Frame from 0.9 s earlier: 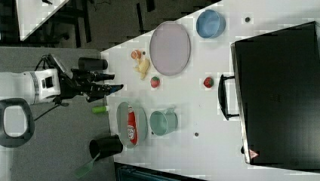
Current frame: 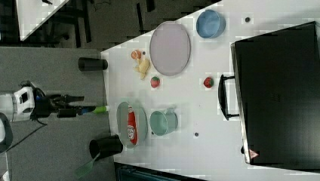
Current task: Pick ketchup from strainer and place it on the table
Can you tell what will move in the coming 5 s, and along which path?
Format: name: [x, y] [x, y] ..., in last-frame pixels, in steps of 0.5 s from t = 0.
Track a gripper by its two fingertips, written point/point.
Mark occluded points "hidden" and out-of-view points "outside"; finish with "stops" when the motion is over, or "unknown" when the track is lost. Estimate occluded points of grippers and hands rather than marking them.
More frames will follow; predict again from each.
red ketchup bottle: [132, 125] [132, 125] [132, 125] [132, 125] [132, 125] [132, 125] [129, 124] [114, 116] [96, 105] [122, 79] [173, 74]
black robot gripper: [84, 99]/[95, 108] [87, 120]/[95, 123] [97, 132]/[104, 132] [119, 130]/[124, 131] [132, 129]/[135, 130] [135, 128]/[136, 129] [132, 128]/[135, 129] [117, 120]/[120, 121] [98, 110]/[102, 111] [124, 84]/[128, 86] [176, 81]/[181, 83]

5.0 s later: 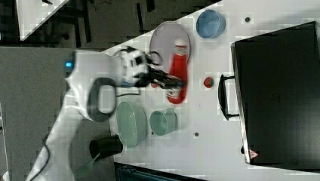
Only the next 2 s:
red ketchup bottle: [178, 74] [185, 85] [192, 97] [194, 99] [194, 99]
black robot gripper: [181, 82]/[185, 83] [186, 91]/[190, 93] [192, 101]/[195, 103] [164, 82]/[173, 89] [131, 59]/[147, 70]

